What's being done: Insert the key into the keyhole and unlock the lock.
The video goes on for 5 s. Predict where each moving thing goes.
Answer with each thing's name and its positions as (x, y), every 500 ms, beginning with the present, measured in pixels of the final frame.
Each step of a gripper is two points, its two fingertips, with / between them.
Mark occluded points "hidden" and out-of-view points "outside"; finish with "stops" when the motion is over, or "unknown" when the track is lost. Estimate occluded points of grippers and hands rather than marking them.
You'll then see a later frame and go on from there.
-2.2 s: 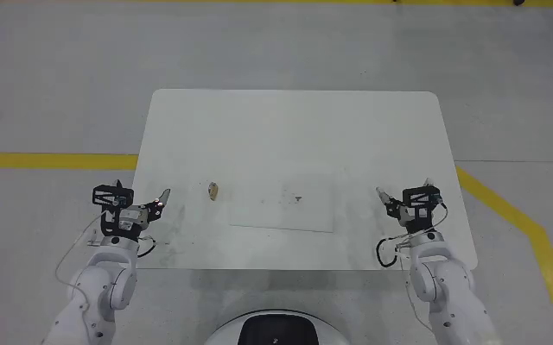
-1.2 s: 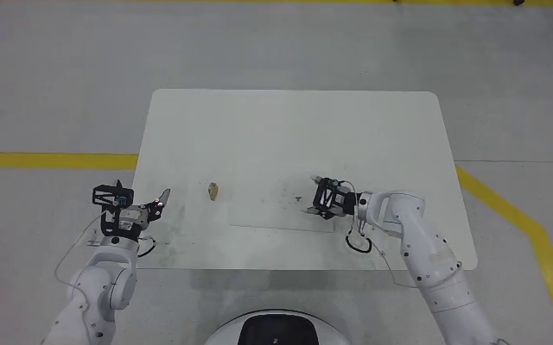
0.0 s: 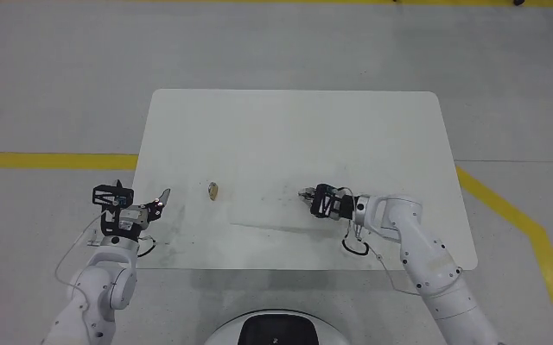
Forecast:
small silver key: (301, 195) (298, 195) (295, 194) (291, 193) (288, 191) (285, 192) (284, 194) (282, 196) (280, 200) (279, 204) (284, 198)
robot's left gripper: (114, 183)/(171, 191) (114, 183)/(171, 191) (122, 181)/(177, 191) (227, 191)/(213, 230) (270, 191)/(270, 215) (282, 194)/(283, 203) (280, 197)/(280, 197) (276, 195)/(276, 195) (273, 200)/(273, 200) (275, 203)/(276, 203) (275, 200)/(276, 205)
robot's right gripper: (298, 196)/(298, 196) (311, 194)/(311, 194) (306, 193)/(306, 193) (285, 193)/(285, 192) (287, 187)/(287, 186) (285, 188)/(285, 188) (284, 192)/(284, 191) (284, 198)/(284, 197) (288, 212)/(286, 190) (284, 211)/(282, 200) (283, 204)/(283, 203)

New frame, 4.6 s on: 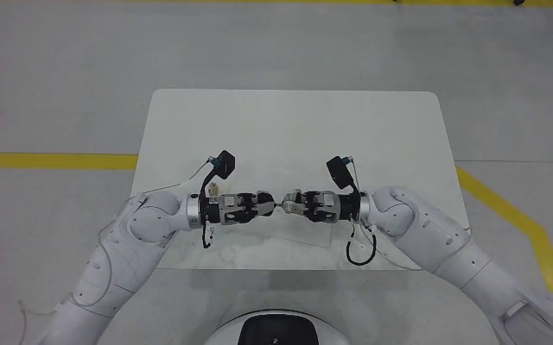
small silver key: (280, 204) (285, 196) (294, 188) (298, 185) (298, 185) (298, 185) (298, 185) (298, 185) (296, 183) (289, 179) (283, 174)
brass padlock: (213, 191) hidden (213, 191) (213, 191) (213, 191) (215, 189) (221, 186) (228, 183) (236, 182) (245, 185) (254, 187)
robot's left gripper: (276, 203)/(276, 204) (270, 195)/(274, 208) (184, 168)/(217, 205) (190, 175)/(223, 202) (205, 182)/(220, 193) (212, 184)/(218, 189) (216, 177)/(216, 178) (226, 177)/(226, 177) (235, 175)/(235, 175) (252, 187)/(252, 186) (256, 184)/(256, 183)
robot's right gripper: (283, 207)/(283, 204) (284, 201)/(284, 201) (302, 185)/(302, 184) (302, 185)/(302, 184) (302, 185)/(302, 184) (302, 185)/(302, 184) (302, 185)/(302, 184) (302, 185)/(302, 184) (297, 184)/(297, 184) (287, 171)/(287, 170) (284, 172)/(284, 172)

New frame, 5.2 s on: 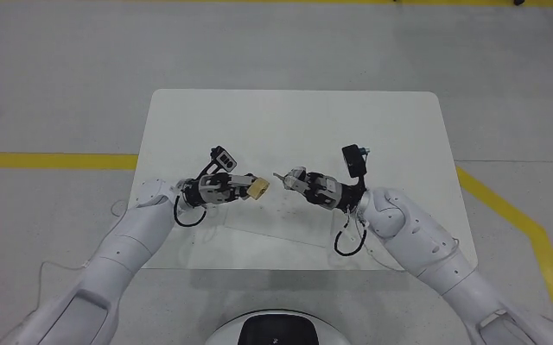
small silver key: (281, 178) (285, 183) (286, 185) (285, 191) (284, 197) (281, 199) (276, 194) (275, 194) (274, 197) stops
robot's right gripper: (285, 179)/(285, 178) (290, 184)/(290, 183) (291, 185)/(291, 185) (283, 185)/(283, 185) (291, 195)/(291, 195) (284, 194)/(284, 194) (278, 192)/(278, 192) (278, 192)/(279, 193) (277, 194)/(277, 195) (275, 197)/(275, 197) (273, 198)/(273, 199)

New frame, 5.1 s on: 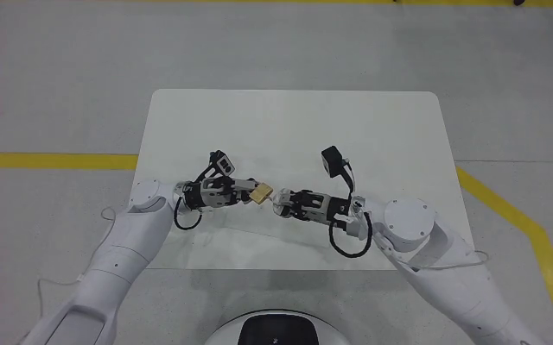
small silver key: (271, 199) (270, 198) (270, 199) (270, 197) (269, 194) (266, 187) (262, 180) stops
brass padlock: (257, 191) (259, 191) (260, 192) (260, 191) (259, 188) (254, 182) stops
robot's left gripper: (257, 185)/(257, 185) (259, 185)/(258, 185) (260, 186)/(259, 186) (259, 185)/(259, 184) (259, 184)/(259, 184) (252, 175)/(251, 175) (249, 173)/(249, 172) (250, 174)/(249, 174) (252, 177)/(252, 176) stops
robot's right gripper: (273, 197)/(273, 197) (271, 197)/(271, 197) (269, 197)/(270, 197) (268, 195)/(270, 198) (267, 192)/(273, 201) (285, 178)/(284, 197) (297, 185)/(297, 186) (273, 182)/(273, 182) (268, 175)/(268, 175) (268, 172)/(267, 172) (266, 168)/(266, 168)

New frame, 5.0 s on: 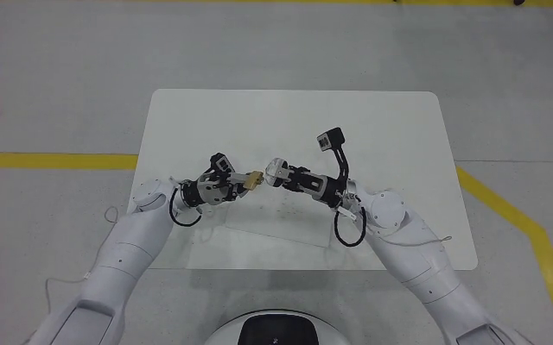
robot's left gripper: (253, 178)/(252, 178) (252, 174)/(251, 174) (241, 168)/(241, 168) (241, 169)/(241, 169) (241, 169)/(241, 169) (242, 168)/(242, 168) (242, 168)/(242, 168) (242, 169)/(242, 169) (243, 172)/(243, 172) stops
robot's right gripper: (267, 168)/(267, 168) (287, 165)/(272, 168) (300, 154)/(295, 171) (273, 169)/(273, 183) (261, 167)/(263, 178) (259, 173)/(259, 175) (260, 174)/(260, 175) (258, 175)/(258, 176) (258, 178)/(258, 179) (260, 180)/(260, 180) (265, 173)/(264, 174)

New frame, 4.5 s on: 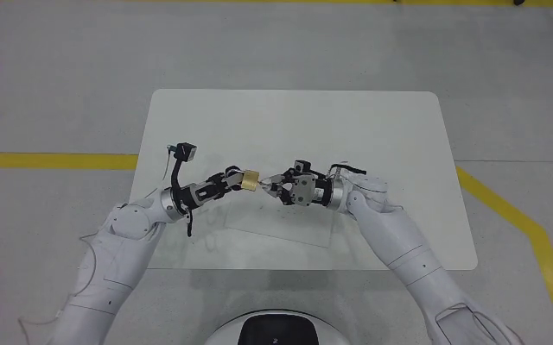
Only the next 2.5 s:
small silver key: (259, 183) (259, 183) (259, 182) (264, 191) (275, 214) (275, 221)
brass padlock: (246, 179) (246, 180) (246, 180) (251, 188) (265, 208) (267, 212)
robot's left gripper: (245, 174)/(245, 174) (243, 174)/(243, 174) (241, 172)/(241, 173) (249, 184)/(249, 184) (264, 201)/(264, 201) (249, 194)/(275, 205)
robot's right gripper: (260, 180)/(260, 181) (265, 173)/(265, 174) (275, 149)/(265, 201) (312, 135)/(287, 175) (375, 135)/(338, 151) (375, 135)/(338, 150)

